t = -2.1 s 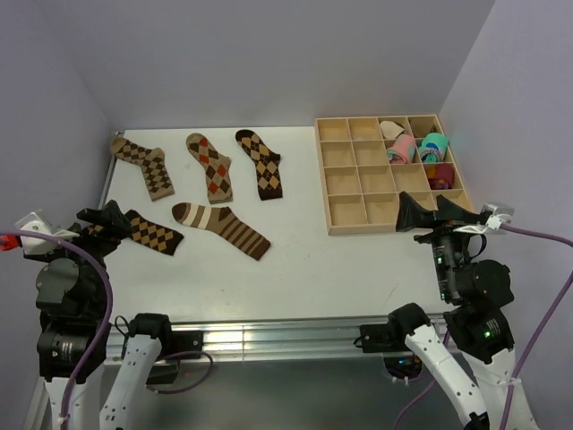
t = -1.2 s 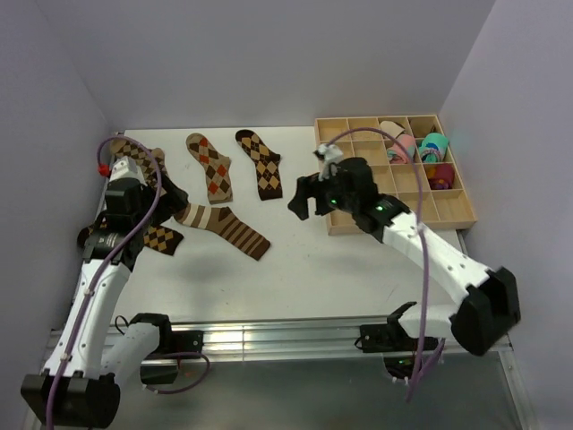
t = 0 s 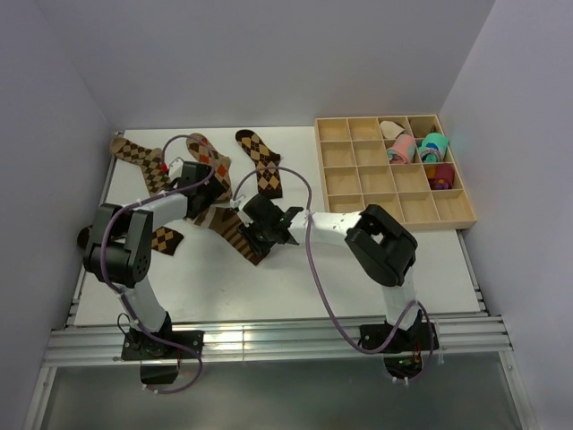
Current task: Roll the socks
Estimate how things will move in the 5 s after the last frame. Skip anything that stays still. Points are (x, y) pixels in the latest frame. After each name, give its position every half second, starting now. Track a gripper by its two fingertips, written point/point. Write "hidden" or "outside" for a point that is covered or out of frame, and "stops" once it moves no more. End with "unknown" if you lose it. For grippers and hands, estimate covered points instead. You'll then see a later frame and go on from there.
brown striped sock: (226, 228) (229, 235) (231, 239) (231, 239) (231, 234) (232, 229) (234, 228) (234, 230) (235, 233) stops
robot's left gripper: (200, 209)/(220, 191) (216, 206)/(238, 192) (192, 187)/(218, 171) (159, 212)/(188, 196) (156, 217)/(186, 202) (157, 217)/(187, 203) (163, 217)/(193, 206) stops
robot's right gripper: (253, 251)/(260, 244) (248, 272)/(256, 264) (248, 274)/(256, 260) (252, 281)/(256, 268) (244, 269)/(248, 257) (254, 258)/(261, 246) (258, 263)/(264, 250) (257, 274)/(262, 261) (255, 280)/(259, 267) (255, 282)/(258, 269) (257, 273)/(257, 273)

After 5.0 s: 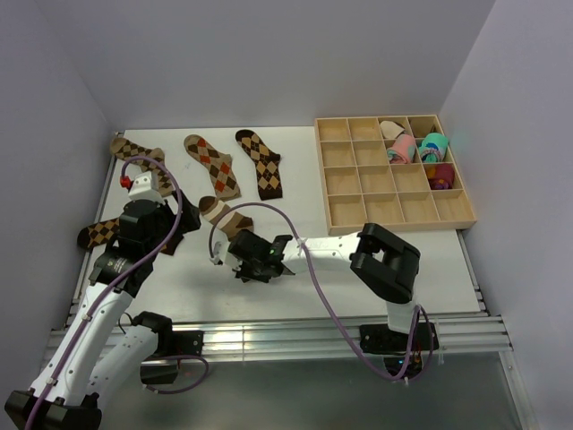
brown striped sock: (235, 235) (235, 231) (235, 231) (236, 239) (236, 239) (241, 235) (246, 231) stops
robot's left gripper: (166, 217)/(197, 209) (180, 220)/(210, 215) (172, 219)/(201, 210) (156, 216)/(186, 204) (156, 216)/(185, 204) (158, 216)/(188, 204) (176, 216)/(205, 209) (177, 216)/(206, 209) (161, 217)/(191, 207) stops
robot's right gripper: (257, 273)/(257, 273) (260, 262)/(260, 262) (259, 272)/(260, 269) (247, 263)/(252, 251) (235, 228)/(241, 221) (244, 227)/(249, 223) (255, 224)/(263, 218) (257, 269)/(261, 259) (253, 282)/(256, 270) stops

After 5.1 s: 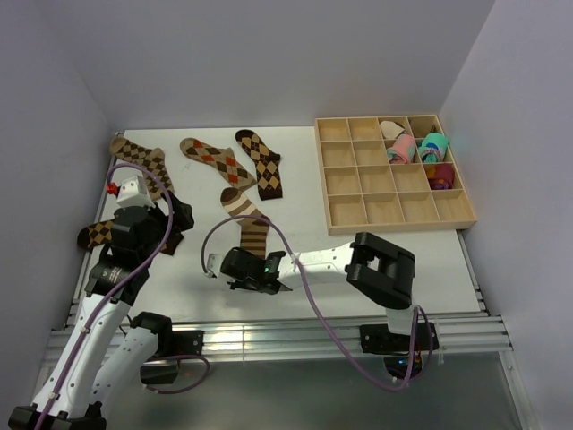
robot's left gripper: (158, 217)/(188, 206) (161, 217)/(191, 207) (169, 225)/(196, 212) (192, 245)/(213, 230) (213, 260)/(230, 243) (229, 266)/(240, 253) (235, 260)/(240, 253) (234, 261)/(240, 252) (233, 264)/(239, 256) (235, 263)/(239, 256) (237, 259)/(239, 255)
robot's right gripper: (254, 277)/(255, 273) (250, 275)/(250, 275) (249, 265)/(249, 265) stops

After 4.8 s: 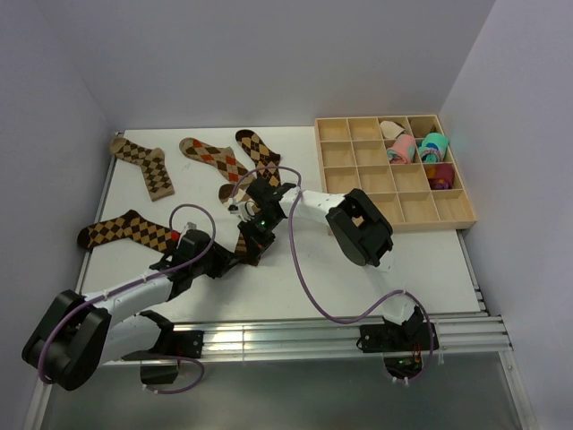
robot's left gripper: (236, 261)/(239, 256) (238, 257)/(240, 254) (238, 256)/(240, 252) (239, 253)/(242, 249) stops
robot's right gripper: (250, 262)/(250, 262) (250, 262)/(250, 262) (250, 262)/(250, 262) (250, 262)/(250, 262) (249, 262)/(255, 258) (265, 254)/(277, 245) (253, 250)/(256, 247) (253, 257)/(253, 257) (257, 251)/(257, 251) (252, 250)/(256, 243) (254, 260)/(257, 252)

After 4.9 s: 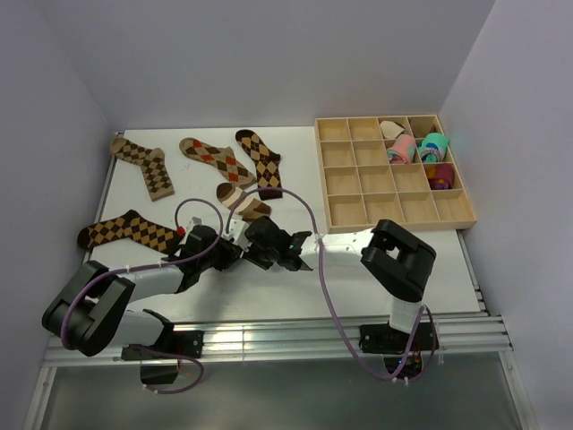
robot's left gripper: (242, 252)/(244, 249) (241, 252)/(242, 250) (228, 255)/(234, 248) (217, 267)/(226, 252) (223, 260)/(229, 250) (228, 253)/(231, 247) (230, 252)/(232, 250) (223, 258)/(234, 241) (217, 267)/(223, 257) (217, 264)/(224, 254) (222, 263)/(227, 255)
robot's right gripper: (253, 259)/(257, 251) (253, 255)/(254, 254) (244, 258)/(244, 258) (239, 260)/(239, 260) (239, 261)/(239, 261) (240, 261)/(240, 261) (247, 257)/(247, 257) stops

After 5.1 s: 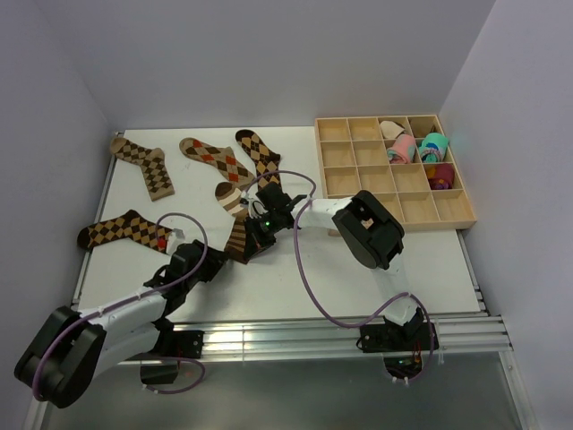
robot's left gripper: (223, 261)/(228, 254) (222, 256)/(228, 249) (225, 252)/(229, 247) (227, 250)/(228, 249) (227, 253)/(228, 252) (227, 254)/(228, 253) (226, 254)/(227, 253) (218, 257)/(226, 249) (210, 265)/(222, 249) (218, 258)/(228, 245) (226, 253)/(226, 252)
robot's right gripper: (245, 258)/(245, 258) (245, 258)/(245, 258) (246, 258)/(246, 258) (248, 253)/(255, 249) (239, 261)/(244, 252) (238, 265)/(242, 257) (235, 263)/(238, 256) (235, 259)/(235, 259) (238, 258)/(238, 258) stops

